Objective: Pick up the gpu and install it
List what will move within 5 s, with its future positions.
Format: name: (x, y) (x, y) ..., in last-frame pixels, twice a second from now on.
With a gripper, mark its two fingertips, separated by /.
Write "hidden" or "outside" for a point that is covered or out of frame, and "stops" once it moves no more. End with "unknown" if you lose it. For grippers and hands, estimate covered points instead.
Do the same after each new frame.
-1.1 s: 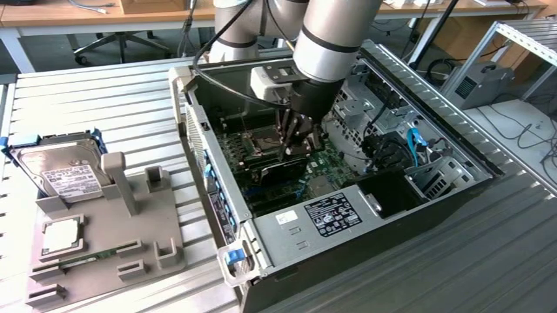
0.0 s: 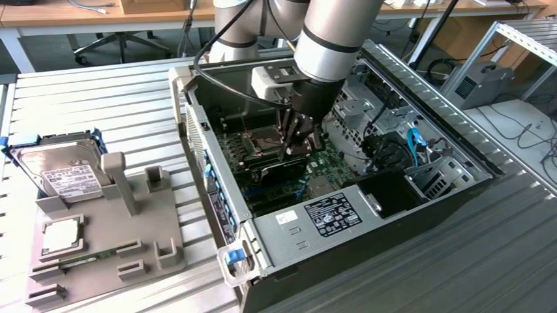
robot gripper: (291, 161)/(289, 156) (284, 163)/(283, 158) (277, 165)/(275, 161) (269, 168)/(267, 163) (267, 168)/(265, 164) (265, 169)/(264, 164) (265, 170)/(263, 165) stops

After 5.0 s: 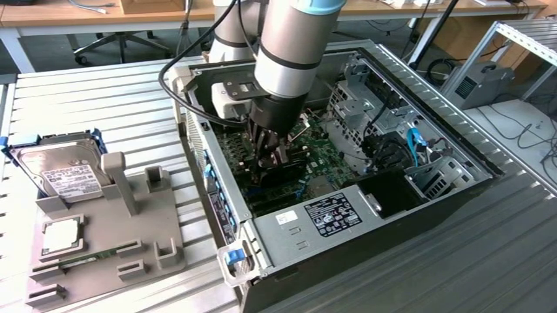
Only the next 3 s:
robot gripper: (263, 173)/(261, 169) (263, 170)/(261, 166) (265, 168)/(263, 163) (270, 165)/(268, 161) (275, 162)/(273, 158) (280, 160)/(278, 155) (284, 157)/(282, 153)

